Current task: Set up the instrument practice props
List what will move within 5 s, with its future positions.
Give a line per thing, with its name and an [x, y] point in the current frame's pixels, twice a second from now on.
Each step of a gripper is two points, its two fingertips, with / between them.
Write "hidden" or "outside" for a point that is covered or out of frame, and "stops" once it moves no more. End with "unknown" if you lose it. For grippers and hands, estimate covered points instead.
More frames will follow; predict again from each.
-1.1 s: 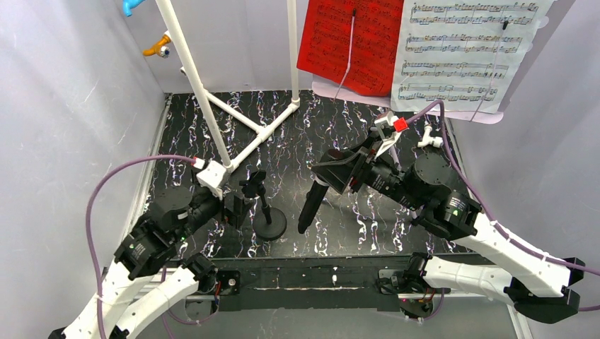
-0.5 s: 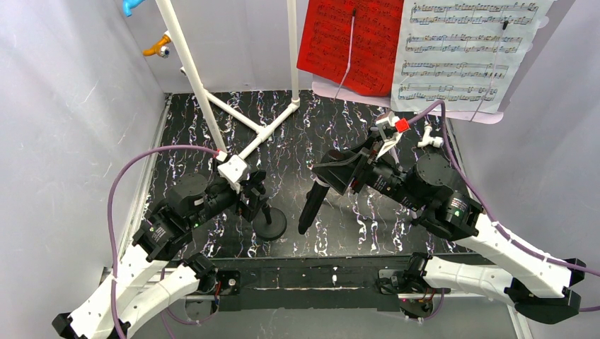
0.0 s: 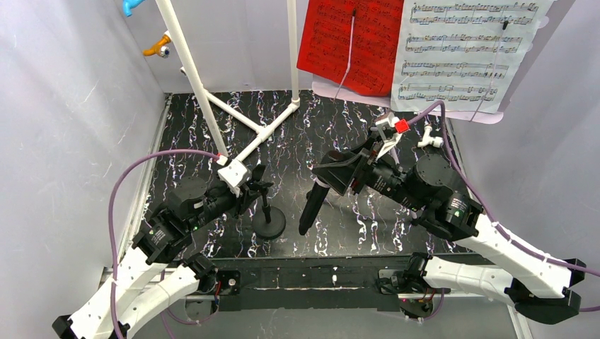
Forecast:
black microphone: [317, 191] [299, 166] [276, 166] [272, 167] [270, 160] [270, 157] [271, 164] [273, 170] [273, 174] stops
black round-base microphone stand: [267, 207] [269, 208] [271, 208] [271, 208] [272, 207] [272, 207] [274, 209] [277, 213] stops
robot's left gripper: [253, 185]/[259, 190] [261, 183]/[268, 192] [264, 185]/[271, 195] [264, 186]/[271, 196] [264, 187]/[271, 197] [264, 186]/[270, 196] [267, 190]/[272, 200] [266, 189]/[271, 198] [265, 187]/[270, 196] [263, 184]/[272, 198] [251, 183]/[268, 207]
robot's right gripper: [313, 167]/[321, 158] [280, 147]/[290, 133] [249, 163]/[256, 144] [247, 169]/[252, 149] [246, 143]/[256, 124] [244, 151]/[252, 131] [233, 169]/[238, 148] [247, 165]/[253, 148] [246, 166]/[249, 149] [245, 168]/[248, 152] [252, 177]/[266, 151]

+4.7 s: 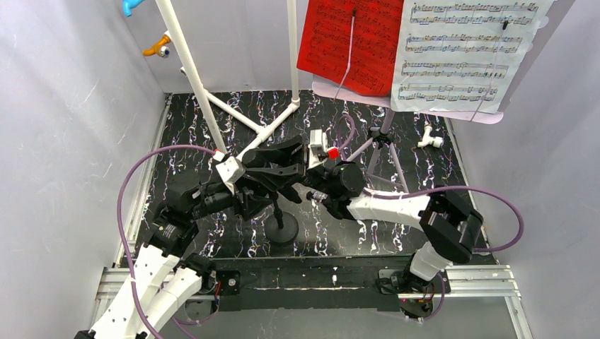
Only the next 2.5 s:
robot's left gripper: [263, 184]/[272, 199] [250, 184]/[268, 207] [235, 186]/[257, 200] [187, 175]/[215, 182] [170, 171]/[199, 173] unknown
robot's right gripper: [245, 169]/[248, 151] [253, 176]/[267, 151] [271, 176]/[288, 151] [318, 160]/[342, 138] [360, 143]/[391, 129] unknown

